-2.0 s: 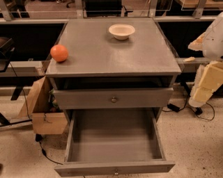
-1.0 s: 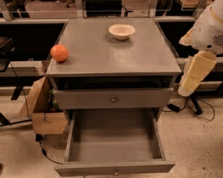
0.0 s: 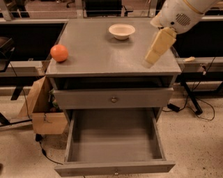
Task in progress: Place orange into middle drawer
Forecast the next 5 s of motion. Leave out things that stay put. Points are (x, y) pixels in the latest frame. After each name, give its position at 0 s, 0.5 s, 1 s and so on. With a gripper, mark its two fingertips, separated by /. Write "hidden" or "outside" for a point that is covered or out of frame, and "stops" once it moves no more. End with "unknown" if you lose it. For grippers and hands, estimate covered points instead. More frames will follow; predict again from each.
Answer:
robot gripper: (146, 65)/(152, 23) (117, 56)/(128, 16) (88, 50)/(107, 16) (64, 45)/(90, 21) (49, 39)/(82, 29) (39, 38)/(76, 32) (37, 37)/(75, 33) (37, 40)/(74, 37) (39, 47)/(74, 43) (45, 53)/(76, 50) (51, 55)/(73, 54)

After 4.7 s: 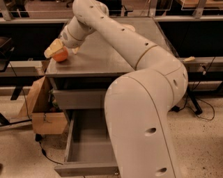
orange: (60, 53) (62, 52) (62, 49) (65, 40) (77, 38) (93, 49) (109, 74) (119, 101) (118, 112) (117, 116) (114, 128)
robot gripper: (47, 55)/(75, 53) (53, 55)/(72, 54) (53, 52)/(70, 53) (56, 44)/(73, 44) (69, 43)/(85, 42) (86, 54)/(101, 53) (101, 79)/(116, 80) (111, 104)/(125, 107) (110, 115)/(123, 118) (109, 118)/(122, 122) (107, 129)/(120, 135)

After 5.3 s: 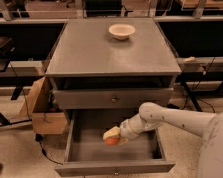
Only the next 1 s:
orange: (111, 138) (111, 142) (111, 144)
robot gripper: (105, 138)/(118, 144) (104, 141)/(115, 149) (105, 142)/(115, 150)

